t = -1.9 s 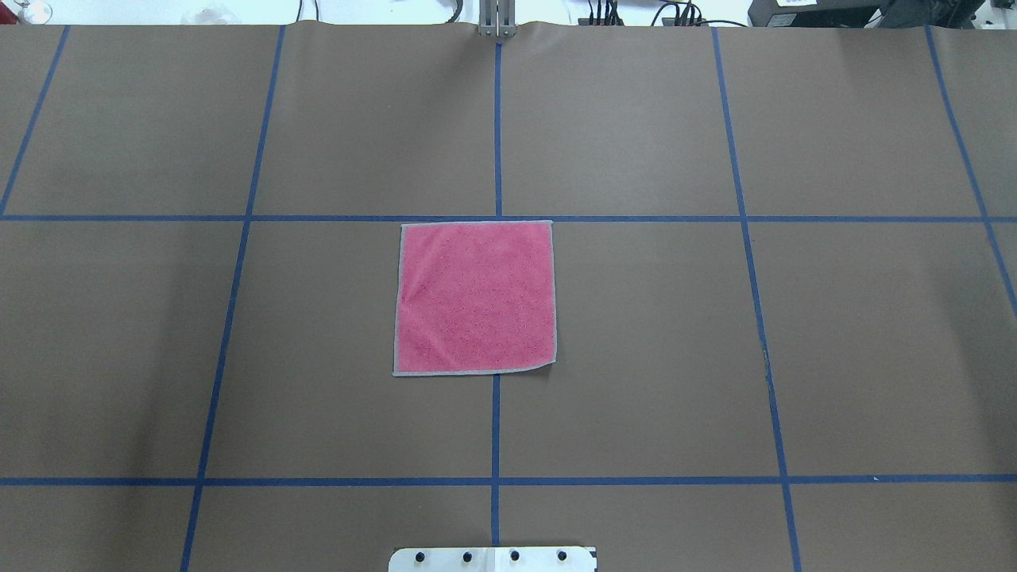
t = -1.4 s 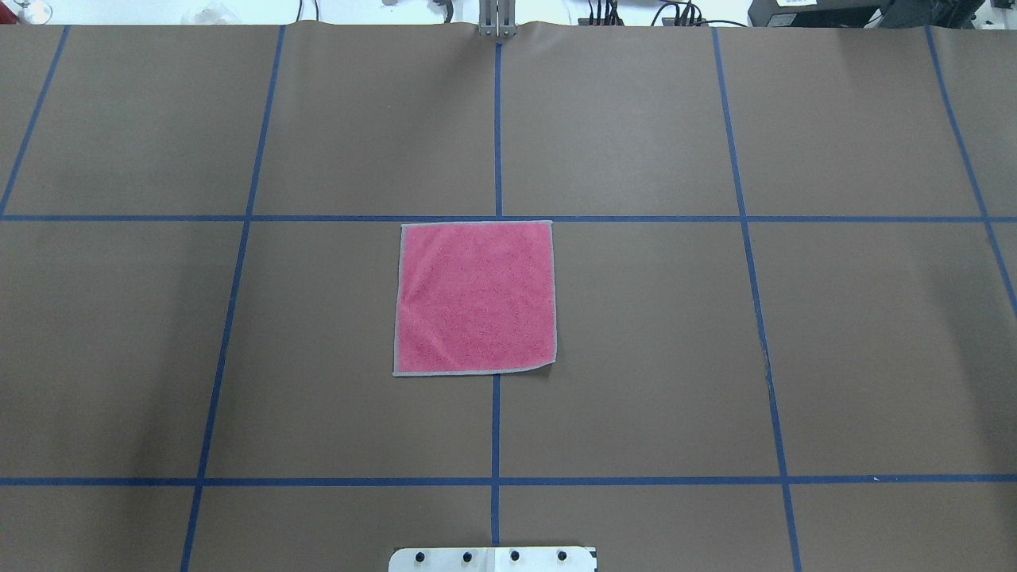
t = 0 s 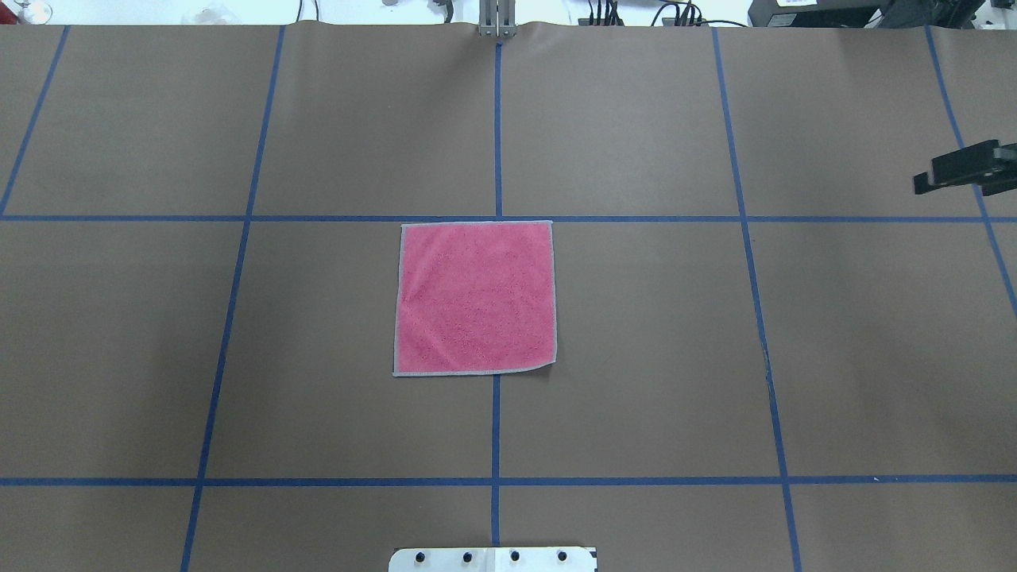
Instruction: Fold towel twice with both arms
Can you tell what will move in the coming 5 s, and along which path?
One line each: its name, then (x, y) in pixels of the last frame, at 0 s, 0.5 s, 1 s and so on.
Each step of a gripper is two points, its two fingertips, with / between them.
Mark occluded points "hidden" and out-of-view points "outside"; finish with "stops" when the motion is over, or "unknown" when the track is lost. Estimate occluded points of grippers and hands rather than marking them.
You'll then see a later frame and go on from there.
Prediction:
robot's left gripper: outside outside/(16, 168) (121, 219)/(172, 209) (244, 277)/(294, 256) (306, 316)/(355, 294) (322, 328)/(371, 307) (324, 331)/(373, 311) (324, 331)/(373, 311) (321, 333)/(370, 313) (328, 343)/(375, 323) (357, 362)/(397, 341)
robot's right gripper: (922, 186)/(986, 187) (761, 200)/(825, 212) (666, 236)/(726, 261) (611, 276)/(665, 311) (564, 317)/(607, 355) (551, 335)/(583, 368) (546, 342)/(568, 366) (545, 346)/(560, 362) (548, 350)/(555, 358) (549, 351)/(549, 351) (550, 348)/(550, 348)

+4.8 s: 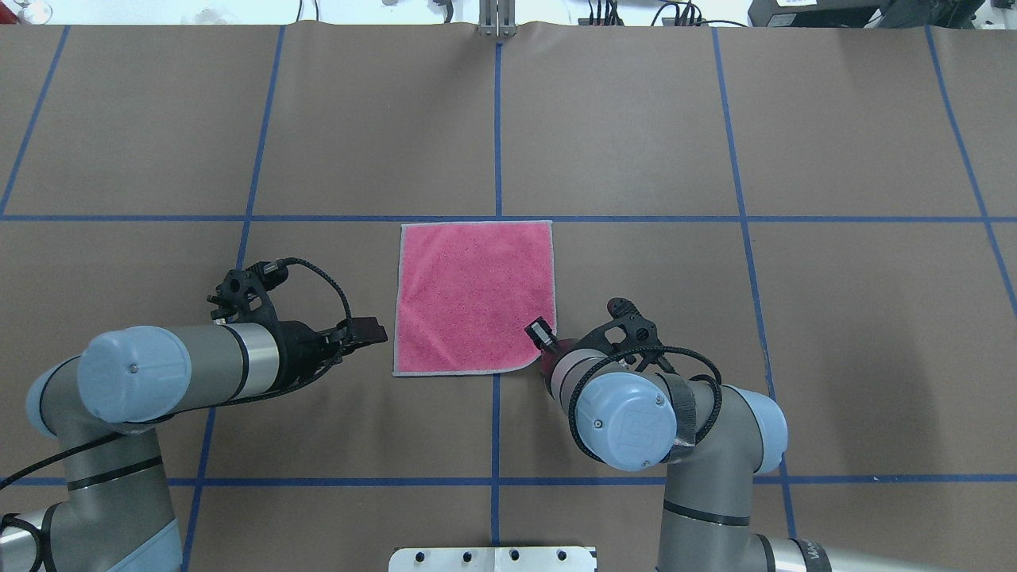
robot's left gripper: (341, 354)/(385, 334) (374, 360)/(411, 336) (381, 359)/(416, 333) (386, 358)/(421, 332) (390, 363)/(426, 338) (396, 372)/(432, 347) (401, 367)/(436, 342) (405, 365)/(441, 339) (412, 363)/(447, 338) (414, 365)/(450, 339) (430, 360)/(465, 335)

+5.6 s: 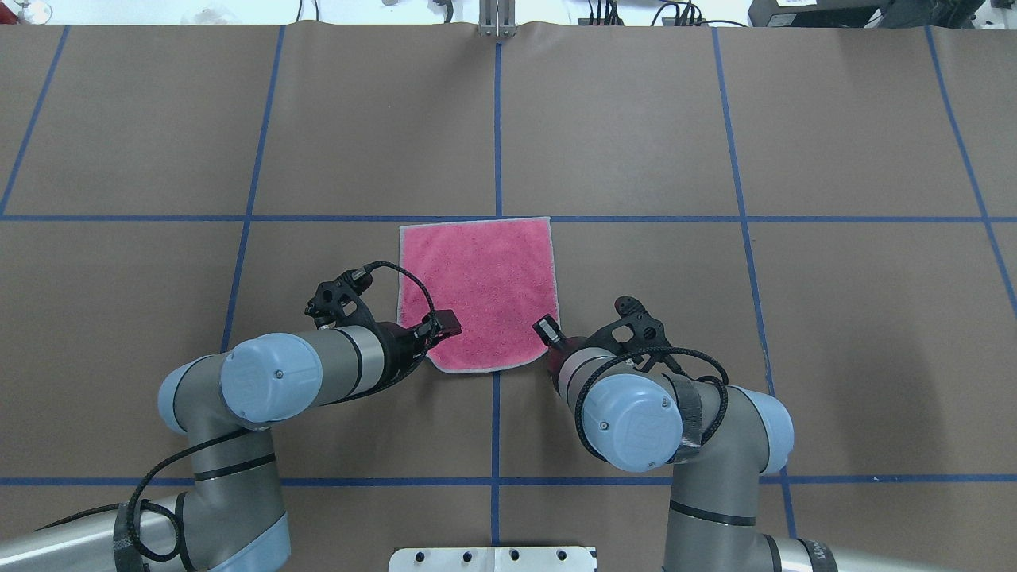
robot's left gripper: (422, 353)/(458, 328) (408, 359)/(443, 335) (414, 362)/(441, 346) (419, 360)/(436, 350) (402, 367)/(418, 357) (406, 376)/(422, 367) (411, 374)/(418, 370) (414, 369)/(415, 369) (424, 367)/(425, 366) (422, 345)/(422, 345) (430, 307)/(431, 307)
robot's right gripper: (557, 344)/(557, 344) (557, 345)/(557, 345) (557, 345)/(557, 345) (558, 345)/(558, 345) (558, 346)/(558, 346) (558, 346)/(558, 346) (558, 346)/(558, 346) (556, 347)/(556, 347) (552, 379)/(552, 379) (566, 344)/(566, 344) (569, 312)/(569, 312)

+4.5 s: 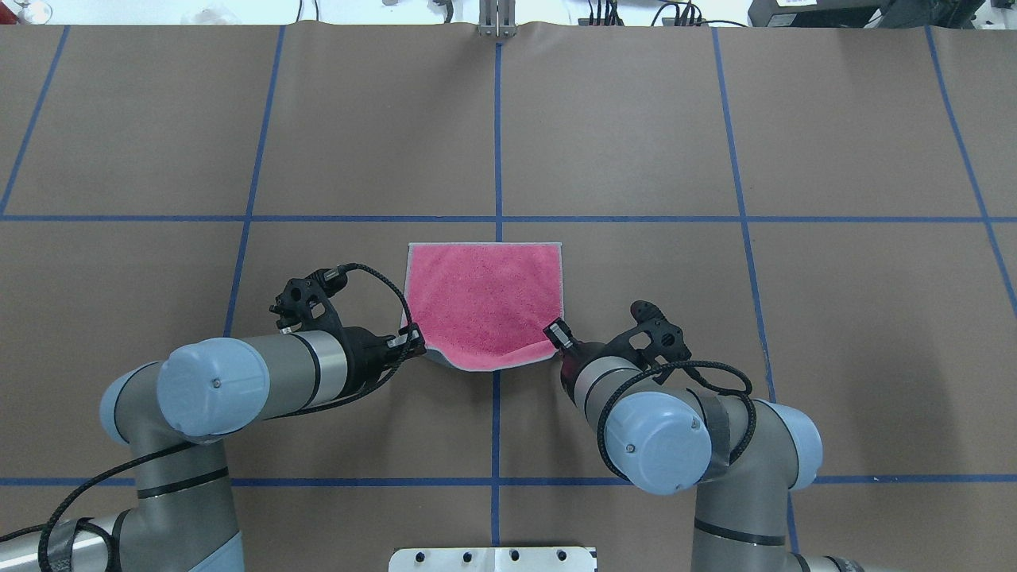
pink and grey towel: (485, 304) (485, 294) (485, 287) (485, 283) stops
robot's left gripper: (422, 347)/(422, 346) (430, 309)/(431, 308) (423, 280)/(424, 280) (422, 271)/(422, 271) (427, 266)/(427, 266) (422, 264)/(422, 264) (423, 262)/(424, 262) (425, 255)/(426, 255) (423, 254)/(423, 254) (412, 258)/(433, 246) (399, 273)/(448, 249)
robot's right gripper: (565, 346)/(565, 346) (569, 312)/(569, 312) (570, 294)/(570, 294) (574, 279)/(574, 279) (572, 269)/(572, 269) (561, 259)/(561, 259) (563, 257)/(563, 257) (567, 256)/(567, 256) (568, 256)/(568, 256) (554, 239)/(578, 265) (559, 223)/(604, 260)

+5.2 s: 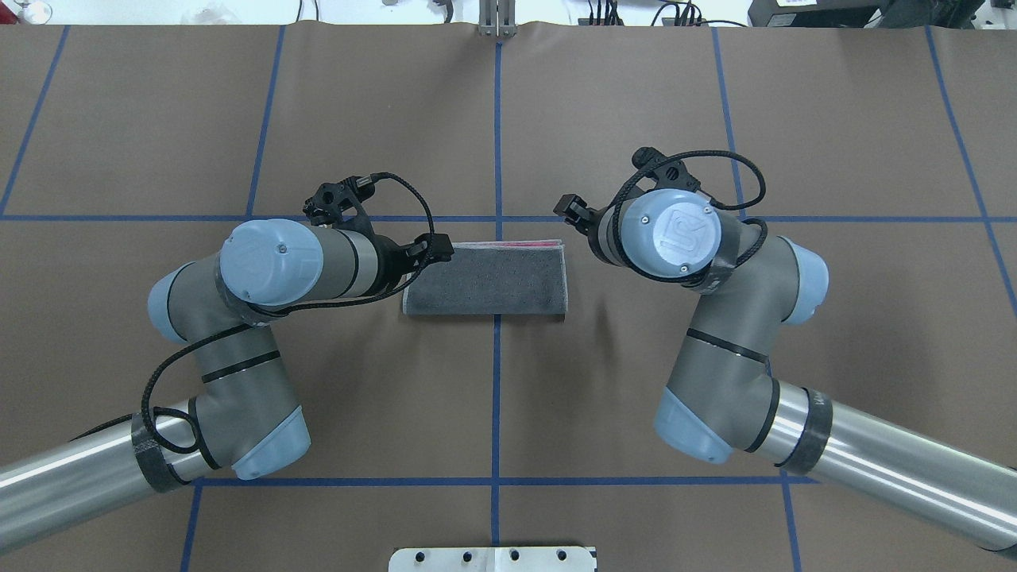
pink and grey towel: (485, 278) (485, 278) (485, 278) (485, 278) (485, 278) (485, 278) (485, 278) (485, 278) (486, 278) (473, 276) (431, 269)
robot's left gripper: (397, 278)/(446, 255) (395, 298)/(441, 273) (401, 313)/(442, 288) (402, 315)/(440, 292) (406, 310)/(437, 291) (404, 306)/(435, 287) (401, 307)/(431, 288) (408, 302)/(423, 293) (410, 300)/(415, 297) (402, 284)/(402, 284) (352, 258)/(352, 258)
robot's right gripper: (575, 221)/(623, 254) (637, 215)/(694, 234) (717, 201)/(778, 207) (730, 197)/(791, 201) (731, 197)/(791, 201) (731, 196)/(792, 200) (730, 195)/(791, 199) (730, 195)/(791, 199) (729, 195)/(790, 199) (738, 197)/(799, 201) (771, 197)/(833, 199)

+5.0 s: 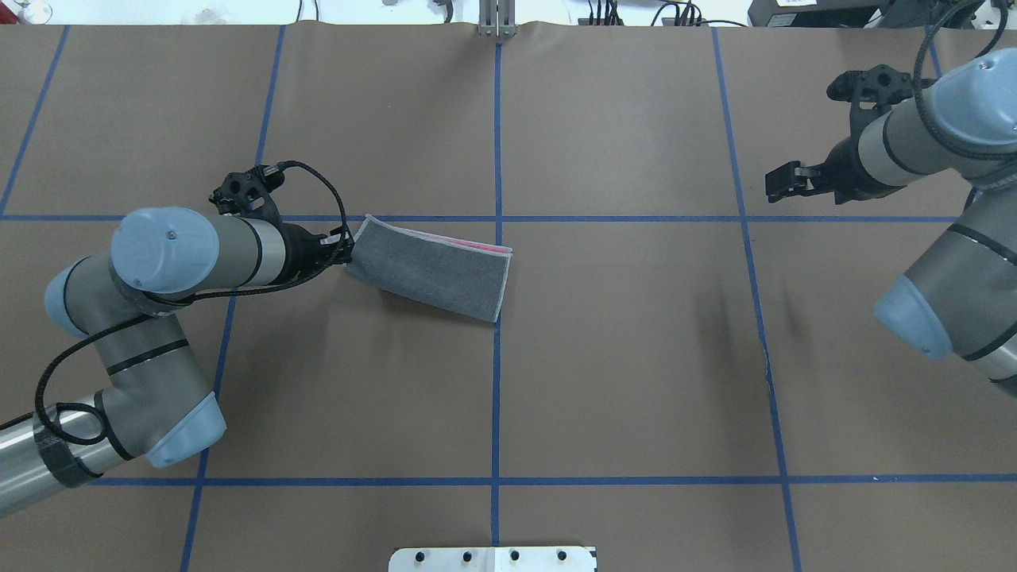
pink and grey towel: (429, 268) (440, 274) (454, 275) (462, 276) stops
robot's left gripper: (350, 257)/(350, 257) (378, 244)/(378, 244) (440, 271)/(440, 271) (470, 290)/(471, 290) (485, 286)/(485, 285) (491, 283)/(491, 283) (484, 282)/(517, 272) (419, 264)/(481, 257) (235, 224)/(302, 237) outside/(65, 205) outside
robot's right gripper: (774, 197)/(836, 198) (834, 195)/(897, 191) (839, 194)/(903, 190) (840, 194)/(903, 190) (840, 194)/(903, 191) (840, 195)/(903, 191) (840, 195)/(903, 192) (871, 197)/(935, 192) outside outside outside

